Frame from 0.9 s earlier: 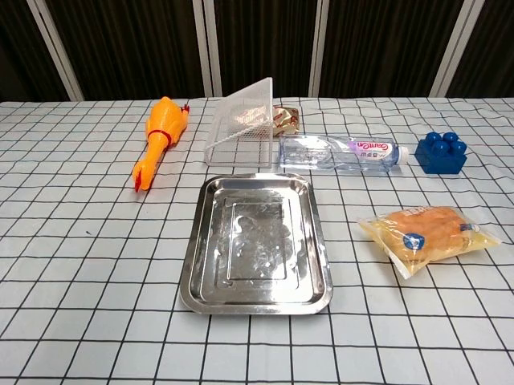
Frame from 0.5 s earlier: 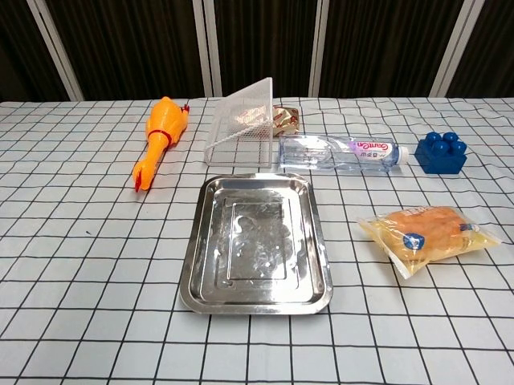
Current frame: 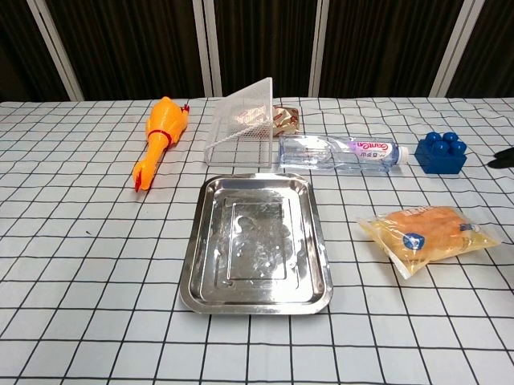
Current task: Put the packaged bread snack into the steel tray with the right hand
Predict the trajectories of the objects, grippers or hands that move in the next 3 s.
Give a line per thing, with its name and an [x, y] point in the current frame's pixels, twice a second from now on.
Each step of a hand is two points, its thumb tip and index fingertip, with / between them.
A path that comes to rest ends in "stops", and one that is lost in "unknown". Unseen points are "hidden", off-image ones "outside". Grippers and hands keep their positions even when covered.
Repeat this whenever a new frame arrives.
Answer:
packaged bread snack: [427, 236] [427, 236] [432, 239] [429, 238] [339, 225] [273, 217] [258, 227]
right robot hand: [512, 245]/[487, 164] [478, 276]/[413, 199] [444, 257]/[406, 213] [424, 246]/[398, 215] [339, 231]/[311, 198] [276, 222]/[245, 190] [288, 230]/[229, 161]

